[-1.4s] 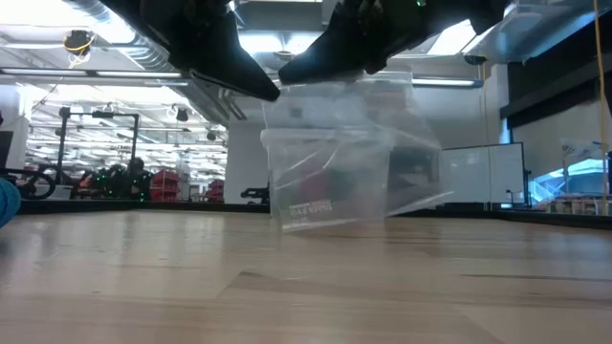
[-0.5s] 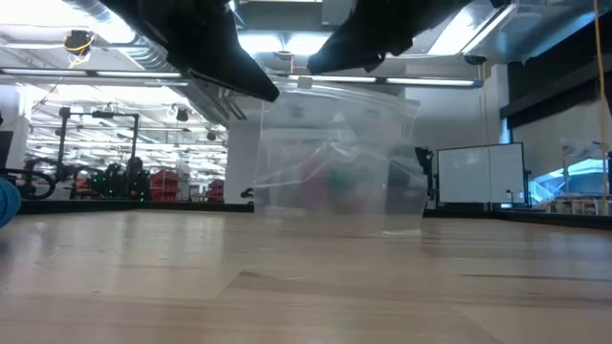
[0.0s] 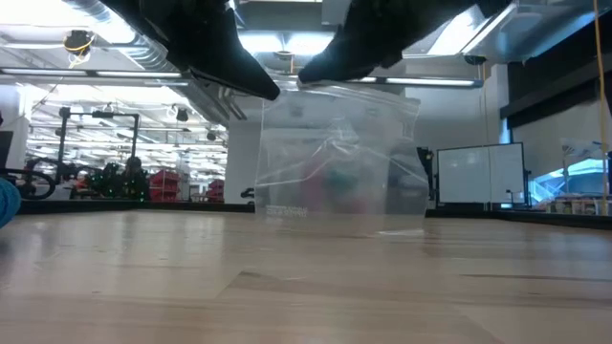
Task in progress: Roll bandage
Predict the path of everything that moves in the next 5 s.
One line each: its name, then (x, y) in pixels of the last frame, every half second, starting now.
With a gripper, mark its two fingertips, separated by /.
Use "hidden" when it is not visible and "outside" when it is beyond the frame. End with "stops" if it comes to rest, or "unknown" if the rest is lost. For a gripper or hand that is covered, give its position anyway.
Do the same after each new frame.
clear zip bag: (341, 159) (354, 167) (366, 176) (379, 184) (364, 177) (364, 177) (357, 177) (349, 178) (332, 176) (347, 180) (348, 183)
robot's left gripper: (276, 97)/(276, 97) (275, 98)/(275, 98) (275, 98)/(275, 98) (273, 100)/(273, 100) (291, 86)/(293, 83) (311, 143)/(320, 141) (322, 135)/(326, 134) (313, 132)/(313, 132) (313, 130)/(313, 130) (308, 141)/(309, 141) (309, 140)/(309, 140)
robot's right gripper: (301, 81)/(299, 86) (304, 91)/(304, 91) (330, 104)/(329, 104) (389, 140)/(388, 140) (377, 131)/(376, 131) (378, 132)/(377, 132) (377, 131)/(376, 131) (394, 142)/(392, 142) (398, 146)/(397, 146) (356, 112)/(349, 116) (356, 141)/(348, 139)

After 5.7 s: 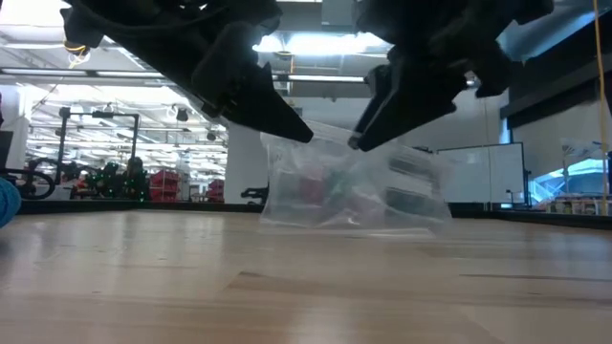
clear zip bag: (355, 183) (354, 183) (352, 182) (350, 182) (342, 181) (332, 179) (306, 157) (311, 164) (349, 176) (335, 167) (354, 165)
robot's left gripper: (309, 140)/(309, 140) (309, 140)/(309, 141) (309, 140)/(309, 140) (308, 141)/(308, 141) (308, 141)/(308, 141) (307, 106)/(309, 105) (303, 81)/(312, 64) (315, 129)/(326, 114) (313, 148)/(324, 132) (329, 131)/(337, 108) (321, 168)/(331, 152)
robot's right gripper: (359, 150)/(351, 148) (359, 135)/(350, 134) (347, 120)/(342, 118) (341, 132)/(336, 130) (355, 170)/(349, 162) (356, 169)/(355, 168) (328, 138)/(327, 138) (329, 141)/(329, 140) (329, 141)/(329, 141) (332, 135)/(331, 135) (327, 130)/(327, 130)

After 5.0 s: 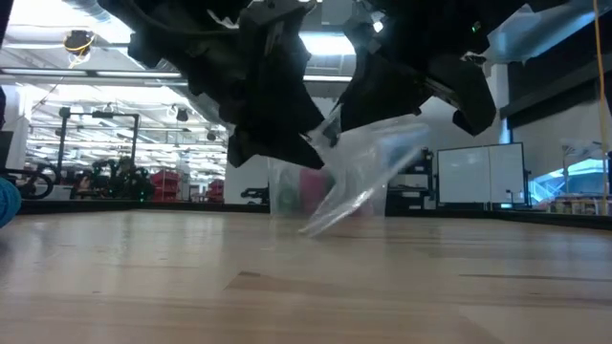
clear zip bag: (356, 166) (329, 143) (291, 145) (278, 148) (274, 145) (253, 136) (231, 127) (212, 118) hidden hidden (169, 138)
blue bandage roll: (3, 203) (3, 203) (3, 203) (3, 203) (3, 203) (3, 203) (3, 203) (5, 203) (19, 207) (34, 210) (76, 203)
robot's left gripper: (321, 167)/(331, 151) (300, 143)/(300, 143) (291, 117)/(292, 117) (285, 141)/(285, 141) (296, 108)/(296, 108) (283, 121)/(283, 121) (244, 94)/(244, 94) (204, 101)/(204, 101) (167, 117)/(167, 117) stops
robot's right gripper: (328, 131)/(327, 131) (332, 135)/(331, 135) (335, 176)/(335, 176) (291, 161)/(291, 161) (299, 191)/(299, 191) (275, 159)/(277, 163) (222, 21)/(230, 57) outside/(189, 31) outside/(39, 135) (26, 208)/(105, 195) (179, 190)/(198, 163)

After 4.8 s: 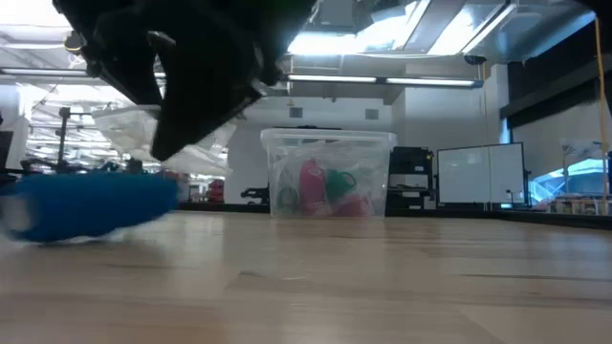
clear zip bag: (168, 139) (171, 138) (174, 137) (188, 164) (171, 196) (166, 199) (164, 203) (164, 204) (159, 219) stops
blue bandage roll: (86, 204) (55, 200) (48, 201) (44, 200) (44, 200) (44, 201) (42, 203) (53, 152) (185, 43) (334, 53) (355, 44)
robot's left gripper: (164, 117)/(164, 117) (164, 118)/(164, 118) (175, 120)/(175, 120) (182, 143)/(183, 143) (133, 133)/(140, 133) (62, 182)/(66, 186) (50, 206)/(53, 214) (56, 159)/(53, 153) (205, 58)/(200, 28) (338, 50)/(345, 29) (356, 47)/(366, 27)
robot's right gripper: (166, 167)/(196, 149) (91, 151)/(121, 130) (100, 169)/(134, 153) (158, 194)/(178, 164) (175, 249)/(190, 207) (152, 319)/(181, 263) (137, 319)/(170, 263) (254, 168)/(252, 143) (448, 122)/(415, 92) (465, 66)/(456, 96) outside/(382, 23)

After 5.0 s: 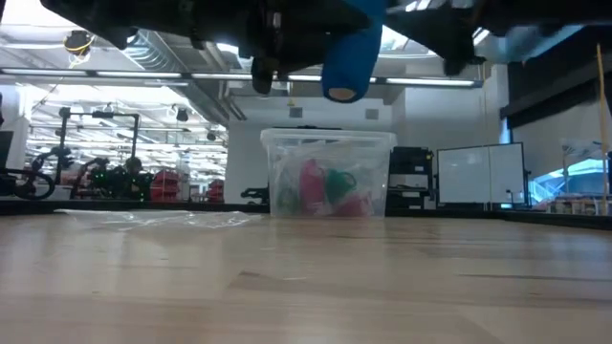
clear zip bag: (159, 219) (159, 219) (159, 219) (159, 219) (159, 219) (159, 219) (159, 219) (159, 219) (157, 219) (160, 218) (210, 186)
blue bandage roll: (355, 44) (358, 39) (361, 34) (363, 37) (364, 52) (392, 114) (413, 158) (412, 158) (412, 158) (412, 158) (402, 96)
robot's left gripper: (356, 47)/(366, 27) (361, 33)/(369, 10) (360, 29)/(368, 6) (359, 27)/(366, 4) (315, 64)/(318, 52) (243, 170)/(244, 171) (230, 177)/(232, 187) (216, 195)/(225, 205) (215, 208)/(225, 217) (208, 216)/(211, 222) (224, 177)/(224, 177)
robot's right gripper: outside/(382, 23) outside/(362, 40) outside/(335, 1) outside (334, 8)/(335, 20) (374, 119)/(377, 119) (383, 142)/(386, 142) (383, 142)/(386, 142) (383, 142)/(386, 142) (383, 141)/(386, 141) (377, 119)/(379, 121)

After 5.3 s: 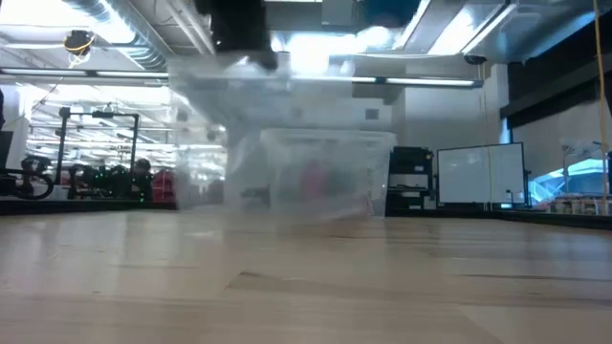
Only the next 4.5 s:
clear zip bag: (270, 140) (289, 128) (308, 117) (320, 81) (280, 140) (296, 133) (298, 136) (300, 140) (298, 140) (283, 145)
blue bandage roll: (387, 3) (369, 2) (350, 2) (370, 19) (433, 62) (511, 190) (515, 203) (520, 215) stops
robot's left gripper: (269, 70)/(269, 70) (325, 16)/(325, 16) (323, 25)/(323, 25) (338, 21)/(338, 21) (307, 77)/(307, 77) (321, 59)/(321, 59) (323, 65)/(323, 65) (328, 73)/(328, 73) (330, 70)/(330, 70) (321, 83)/(321, 83)
robot's right gripper: outside outside outside outside (401, 33)/(392, 33) (469, 192)/(457, 183) (436, 102)/(408, 108) (333, 78)/(329, 72) (344, 105)/(337, 96) (337, 117)/(336, 116)

